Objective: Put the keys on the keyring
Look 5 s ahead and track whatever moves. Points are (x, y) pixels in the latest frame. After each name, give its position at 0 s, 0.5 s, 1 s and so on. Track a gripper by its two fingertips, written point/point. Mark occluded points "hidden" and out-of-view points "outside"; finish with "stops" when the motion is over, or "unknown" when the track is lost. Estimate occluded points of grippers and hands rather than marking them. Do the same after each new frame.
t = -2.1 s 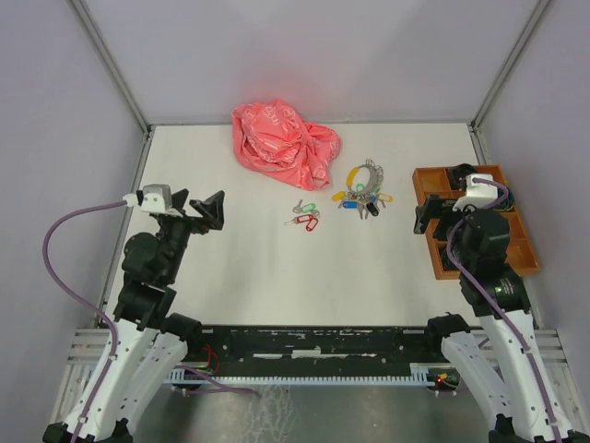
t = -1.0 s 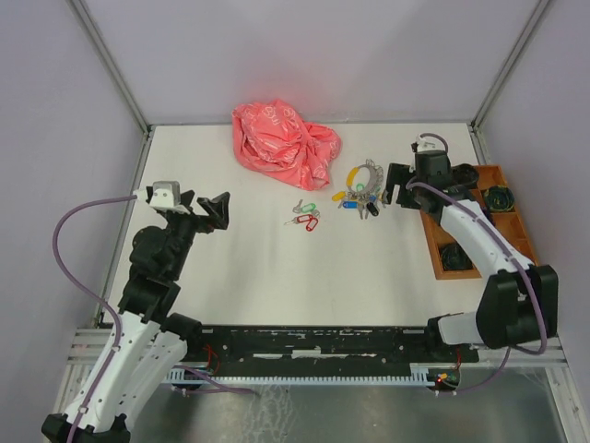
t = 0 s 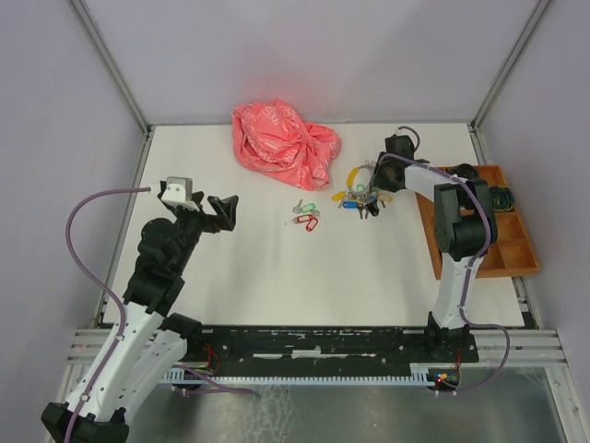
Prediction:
large keyring with tagged keys: (363, 189) (364, 210) (347, 256) (325, 262) (322, 269) (322, 269) (321, 269) (320, 269) (321, 267) (322, 264) (317, 262)
robot's left gripper: (204, 192)/(235, 195) (216, 193)/(244, 199) (249, 208)/(270, 212) (281, 251)/(299, 252) (291, 264)/(304, 266) (298, 261)/(308, 263) (296, 266)/(304, 267) (295, 263)/(303, 264) (299, 256)/(309, 258) (305, 246)/(314, 249) (299, 236)/(309, 246)
robot's right gripper: (374, 184)/(383, 187) (377, 211)/(377, 211) (359, 247)/(359, 247) (336, 257)/(336, 257) (326, 261)/(332, 260) (334, 265)/(340, 262) (330, 262)/(336, 259) (329, 263)/(329, 263) (330, 265)/(330, 265) (322, 245)/(322, 245) (318, 238)/(318, 238)

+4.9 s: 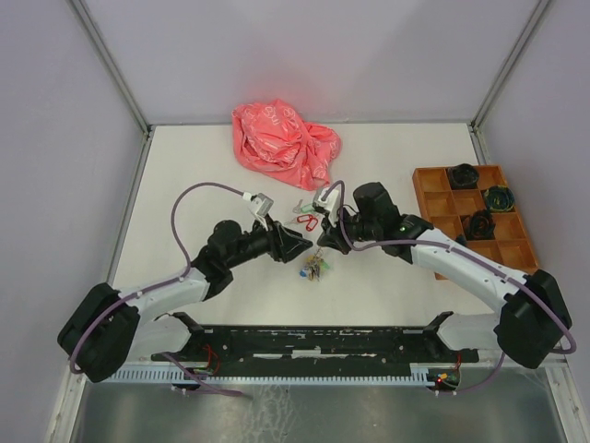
large keyring with tagged keys: (316, 262) (319, 263) (319, 263) (317, 263) (316, 263) (314, 266) (315, 275) (325, 275) (326, 275) (324, 274) (320, 274)
robot's left gripper: (302, 236)/(312, 243) (298, 240)/(308, 256) (308, 245)/(312, 260) (312, 249)/(314, 260) (314, 251)/(315, 259) (314, 252)/(315, 256) (315, 252)/(315, 255) (313, 255)/(316, 262) (320, 256)/(324, 261) (320, 265)/(323, 267) (315, 263)/(318, 265)
robot's right gripper: (318, 241)/(318, 241) (317, 241)/(317, 241) (316, 252)/(316, 252) (313, 251)/(313, 251) (310, 252)/(310, 252) (309, 253)/(309, 253) (319, 252)/(319, 239) (333, 256)/(340, 245) (344, 272)/(350, 269) (335, 272)/(340, 269) (331, 270)/(332, 270)

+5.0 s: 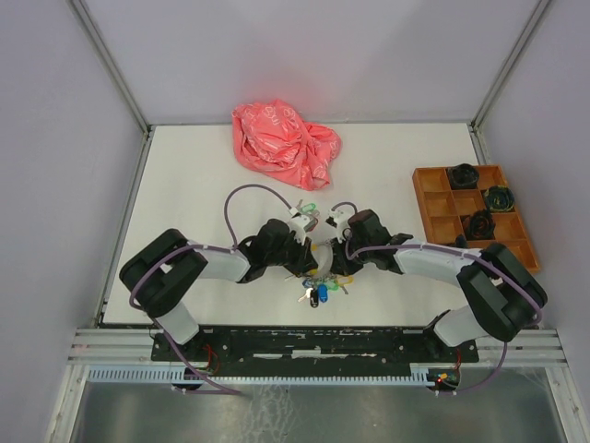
large keyring with tagged keys: (320, 274) (317, 273) (313, 273) (313, 273) (313, 273) (313, 273) (313, 273) (313, 273) (312, 273) (310, 273) (307, 273)
robot's left gripper: (314, 264)/(317, 265) (310, 259)/(314, 262) (305, 255)/(310, 259) (307, 259)/(312, 264) (318, 262)/(320, 265) (320, 265)/(323, 268) (321, 265)/(322, 267) (321, 265)/(322, 266) (321, 264)/(321, 265) (315, 264)/(317, 267) (310, 257)/(312, 262)
robot's right gripper: (331, 270)/(332, 270) (329, 265)/(329, 265) (322, 264)/(323, 264) (325, 261)/(329, 256) (340, 256)/(346, 251) (343, 249)/(350, 244) (334, 258)/(339, 254) (328, 265)/(331, 263) (327, 265)/(327, 265) (322, 263)/(322, 263) (318, 259)/(318, 259)

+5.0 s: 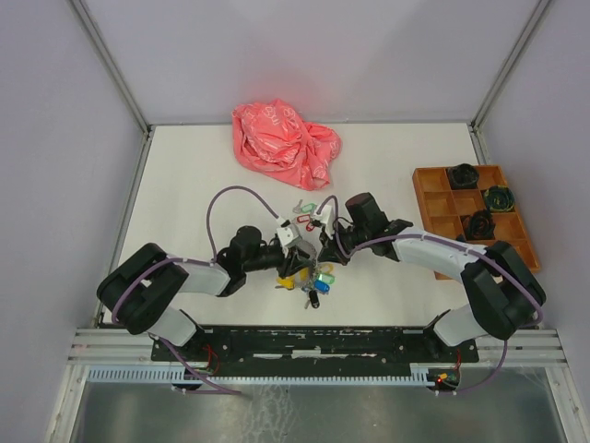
large keyring with tagged keys: (307, 273) (307, 273) (307, 273) (307, 273) (307, 272) (307, 271) (306, 271) (304, 269) (304, 264) (300, 261) (300, 260)
robot's left gripper: (310, 257)/(312, 263) (311, 261)/(312, 266) (312, 266)/(313, 269) (312, 264)/(313, 267) (313, 266)/(313, 266) (313, 263)/(313, 263) (311, 263)/(311, 263) (308, 257)/(308, 257) (309, 254)/(309, 254) (307, 249)/(307, 249) (307, 250)/(307, 250)

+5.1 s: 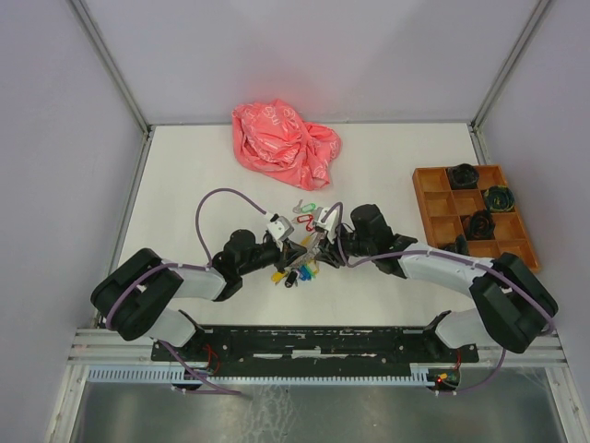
large keyring with tagged keys: (300, 260) (301, 260) (301, 260) (301, 260) (303, 262) (308, 264) stops
robot's left gripper: (307, 250)/(307, 250) (307, 250)/(307, 250) (307, 250)/(307, 250) (307, 249)/(307, 249) (307, 250)/(308, 251) (310, 254)/(313, 262) (311, 257)/(313, 265) (309, 255)/(312, 266) (311, 257)/(313, 262) (313, 260)/(314, 262) (314, 261)/(314, 261)
robot's right gripper: (314, 257)/(318, 247) (317, 249)/(321, 241) (318, 248)/(322, 240) (310, 254)/(313, 247) (312, 252)/(312, 252) (316, 256)/(316, 256) (317, 262)/(317, 262) stops

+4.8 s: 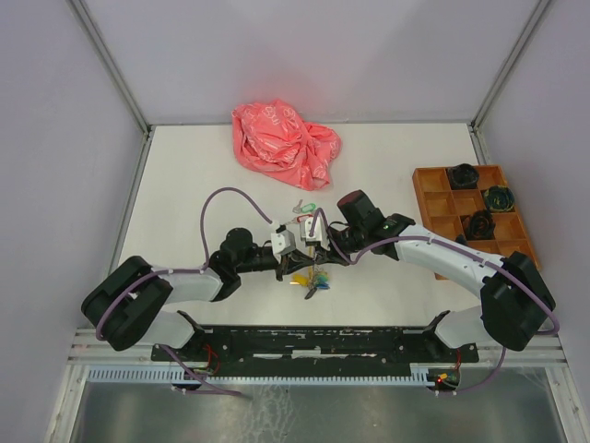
large keyring with tagged keys: (312, 268) (306, 263) (279, 248) (263, 239) (261, 244) (263, 246) (267, 247) (273, 249) stops
key with red tag: (300, 220) (300, 220) (300, 220) (300, 220) (300, 220) (300, 219) (312, 224) (345, 244) (363, 268) (351, 262) (352, 255)
robot's left gripper: (314, 261)/(314, 261) (306, 254)/(306, 254) (282, 241)/(282, 241) (260, 230)/(260, 230) (259, 235)/(259, 235) (261, 234)/(261, 234) (265, 235)/(265, 235) (273, 240)/(273, 240) stops
robot's right gripper: (315, 262)/(315, 262) (314, 248)/(316, 234) (308, 231)/(327, 208) (293, 218)/(314, 201) (297, 218)/(306, 213) (299, 216)/(301, 215) (305, 210)/(305, 210) (346, 235)/(346, 235) (367, 261)/(367, 261) (353, 254)/(353, 254) (368, 233)/(368, 233)

